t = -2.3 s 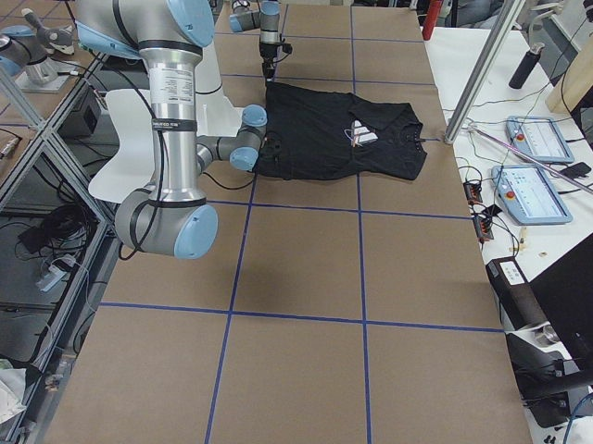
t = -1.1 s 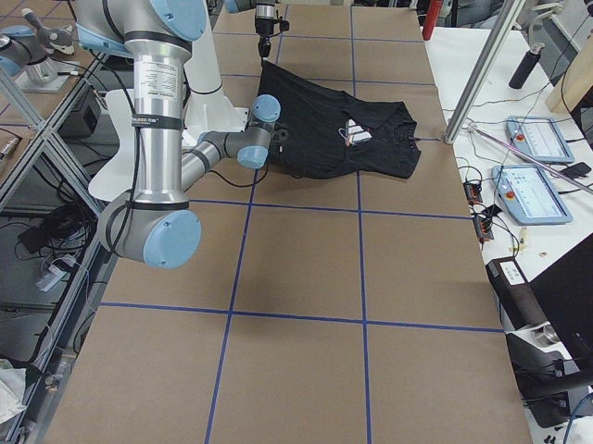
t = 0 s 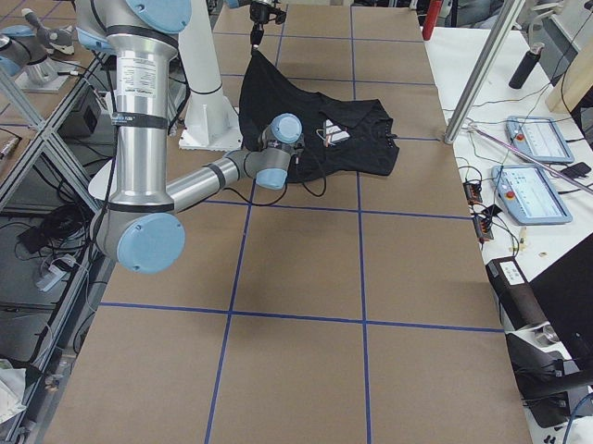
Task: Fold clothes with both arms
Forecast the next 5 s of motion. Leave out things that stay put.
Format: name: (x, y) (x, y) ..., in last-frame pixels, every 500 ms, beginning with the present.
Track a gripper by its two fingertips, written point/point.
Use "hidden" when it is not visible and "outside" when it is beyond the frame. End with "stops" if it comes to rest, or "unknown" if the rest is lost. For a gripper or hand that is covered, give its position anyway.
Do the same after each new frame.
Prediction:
black t-shirt: (313, 129) (325, 131) (337, 133) (345, 134) (349, 135) (353, 135) stops
robot's left gripper: (253, 57)/(253, 57) (286, 49)/(286, 49) (319, 56)/(319, 56) (340, 65)/(340, 65) (353, 77)/(353, 77) (360, 80)/(360, 80) (365, 78)/(365, 78) (369, 76)/(369, 75) stops
robot's right gripper: (260, 148)/(260, 148) (302, 141)/(302, 141) (332, 138)/(332, 138) (362, 144)/(362, 144) (380, 152)/(380, 152) (388, 156)/(388, 156) (392, 153)/(392, 153) (396, 153)/(395, 154) (397, 154)/(397, 154) (400, 157)/(400, 157) (400, 160)/(400, 160)

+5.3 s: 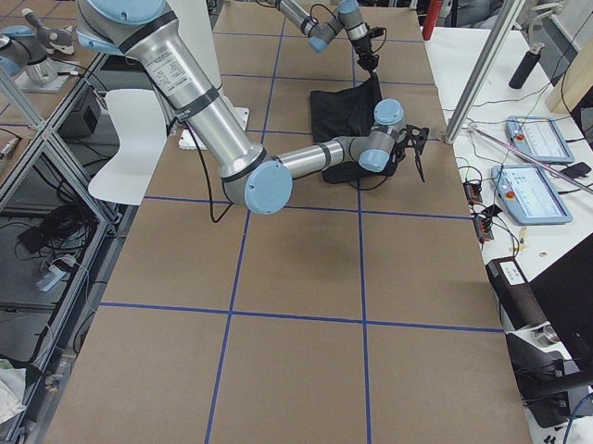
black t-shirt: (357, 135) (356, 136) (356, 136) (355, 137) (355, 137) (355, 137) (355, 137) (355, 137) (349, 138) (339, 139) (329, 140)
robot's left gripper: (374, 78)/(374, 78) (374, 79)/(378, 78) (370, 75)/(382, 72) (370, 72)/(382, 69) (370, 69)/(382, 65) stops
robot's right gripper: (401, 156)/(401, 156) (401, 150)/(401, 152) (399, 144)/(392, 162) (376, 153)/(367, 173) (345, 156)/(337, 175) (336, 162)/(328, 181) (335, 165)/(327, 183) (333, 166)/(326, 183) (329, 174)/(328, 177) (320, 166)/(320, 167) (288, 146)/(287, 147)

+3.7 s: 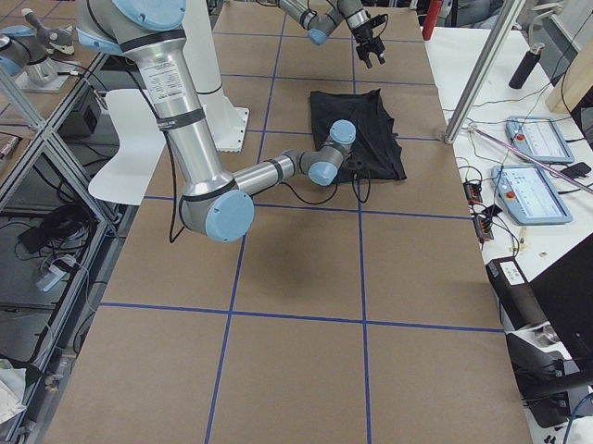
black t-shirt: (355, 137) (345, 138) (335, 139) (325, 140) (314, 140) (304, 139) (294, 139) stops
robot's left gripper: (371, 68)/(382, 64) (371, 68)/(382, 64) (372, 67)/(383, 63) (372, 67)/(383, 63) (371, 67)/(383, 63) (371, 67)/(383, 63) (367, 69)/(379, 66) (347, 74)/(357, 73) (328, 84)/(337, 87) (322, 89)/(329, 92) (316, 94)/(323, 98)
robot's right gripper: (332, 170)/(327, 181) (327, 173)/(327, 174) (309, 159)/(309, 159) (270, 138)/(270, 138) (246, 123)/(246, 124) (239, 113)/(239, 115) (247, 104)/(244, 119) (278, 99)/(273, 122) (291, 102)/(285, 124) (296, 102)/(290, 125) (297, 103)/(291, 125)

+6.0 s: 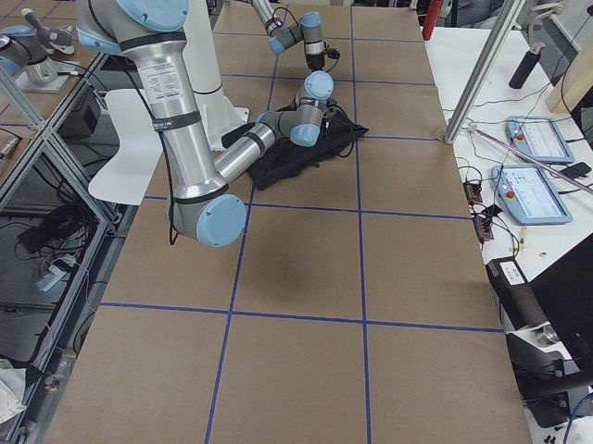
black t-shirt: (294, 140) (307, 134) (321, 129) (329, 128) (338, 128) (344, 127) stops
robot's left gripper: (320, 96)/(320, 96) (331, 91)/(331, 92) (361, 95)/(361, 95) (386, 96)/(386, 96) (398, 102)/(398, 102) (401, 99)/(401, 99) (405, 94)/(405, 94) (405, 86)/(412, 88) (399, 73)/(408, 76) (392, 68)/(400, 70) (388, 66)/(395, 69)
robot's right gripper: (298, 104)/(291, 126) (298, 104)/(292, 126) (301, 105)/(294, 127) (303, 106)/(296, 128) (306, 106)/(300, 129) (309, 107)/(302, 129) (309, 107)/(303, 130) (308, 107)/(302, 129) (303, 109)/(299, 131) (296, 110)/(295, 129) (287, 112)/(288, 127)

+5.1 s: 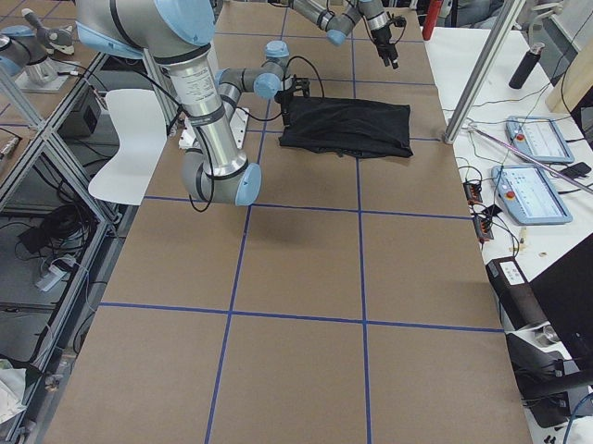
robot's right gripper: (287, 114)/(288, 128) (289, 126)/(291, 137) (289, 132)/(292, 141) (289, 136)/(291, 142) (290, 139)/(291, 140) (290, 139)/(290, 139) (280, 141)/(280, 141) (277, 150)/(277, 151) (287, 129)/(290, 140) (306, 118)/(310, 131) (320, 121)/(323, 129)

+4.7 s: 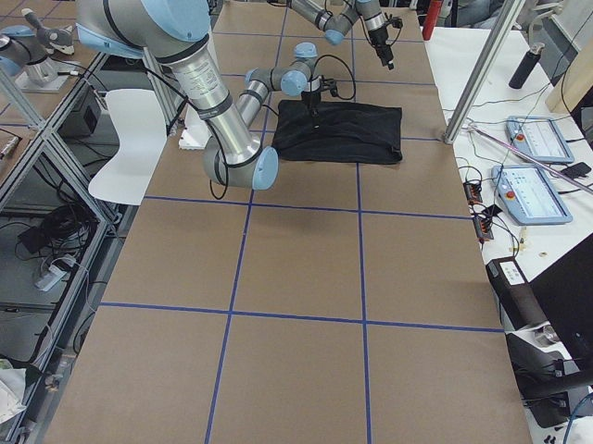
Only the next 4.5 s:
robot's right gripper: (313, 119)/(317, 131) (322, 123)/(324, 128) (323, 126)/(325, 131) (324, 128)/(324, 128) (331, 129)/(331, 129) (319, 151)/(319, 151) (312, 160)/(312, 160) (318, 154)/(320, 162) (331, 136)/(335, 151) (347, 144)/(352, 159)

